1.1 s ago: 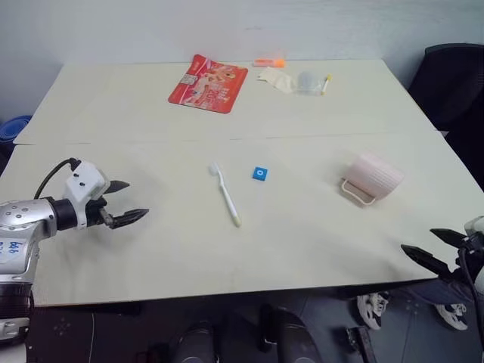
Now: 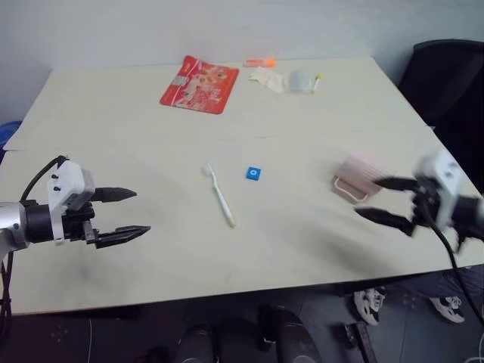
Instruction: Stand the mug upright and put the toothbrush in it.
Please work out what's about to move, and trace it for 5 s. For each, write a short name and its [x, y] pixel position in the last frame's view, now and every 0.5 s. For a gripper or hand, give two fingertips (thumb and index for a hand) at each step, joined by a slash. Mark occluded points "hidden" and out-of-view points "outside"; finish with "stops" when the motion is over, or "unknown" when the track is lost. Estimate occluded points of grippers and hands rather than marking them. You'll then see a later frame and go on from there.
small blue block: [253, 173] [247, 172] [242, 171] [270, 165] [404, 156] [434, 235] [431, 237] [432, 238] hidden hidden hidden
pink mug: [362, 178] [356, 171] [354, 169] [354, 171] [373, 179] [361, 177] [365, 179] [366, 178] [363, 176] [346, 174] [307, 175]
white toothbrush: [220, 195] [214, 196] [210, 195] [210, 195] [224, 194] [218, 195] [220, 196] [220, 196] [218, 196] [217, 196] [214, 197]
left gripper: [137, 194]/[151, 228] [144, 177]/[157, 215] [148, 168]/[162, 206] [166, 164]/[179, 203] [231, 177]/[236, 217] [255, 185]/[257, 225] [247, 181]/[251, 221] [238, 181]/[244, 221] [233, 181]/[240, 221] [224, 176]/[234, 215] [209, 171]/[221, 209]
right gripper: [373, 181]/[354, 210] [266, 150]/[254, 176] [249, 163]/[239, 183] [276, 159]/[267, 171] [408, 154]/[397, 164] [430, 228]/[416, 234] [389, 198]/[372, 211] [354, 184]/[338, 201] [339, 175]/[328, 189] [324, 174]/[316, 182] [291, 186]/[279, 198]

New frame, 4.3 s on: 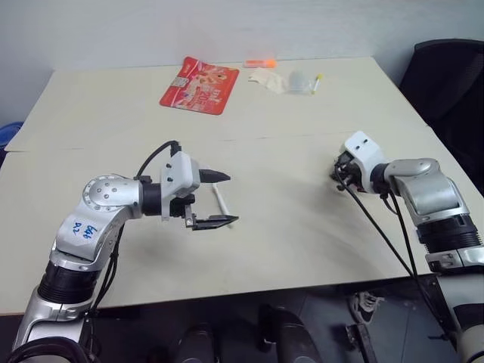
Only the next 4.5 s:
small blue block: hidden hidden [419, 231] [422, 234] hidden [435, 244] hidden [430, 240] [433, 242] [433, 243]
pink mug: [361, 174] [323, 175] [284, 176] [274, 172] [280, 172] [285, 173] stops
white toothbrush: [218, 196] [215, 196] [212, 197] [214, 197] [221, 196] [225, 196] [222, 197] [209, 187] [233, 118] [275, 79]
left gripper: [231, 178]/[239, 218] [215, 173]/[226, 211] [199, 168]/[213, 205] [198, 168]/[210, 197] [208, 169]/[207, 175] [229, 175]/[231, 181] [230, 182]/[233, 186] [218, 177]/[220, 179] [239, 109]/[239, 113] [281, 71]/[278, 76]
right gripper: [337, 169]/[331, 175] [305, 181]/[294, 191] [272, 193]/[257, 207] [274, 195]/[257, 218] [305, 183]/[293, 222] [303, 166]/[289, 208] [301, 174]/[287, 217] [315, 171]/[298, 209] [334, 163]/[312, 196] [343, 160]/[319, 190]
human hand: outside outside [433, 275]/[442, 281] [436, 278]/[445, 285] [441, 283]/[449, 290] [444, 289]/[453, 297] [446, 291]/[456, 298] [446, 286]/[453, 294] [446, 289]/[454, 297] [444, 290]/[454, 296]

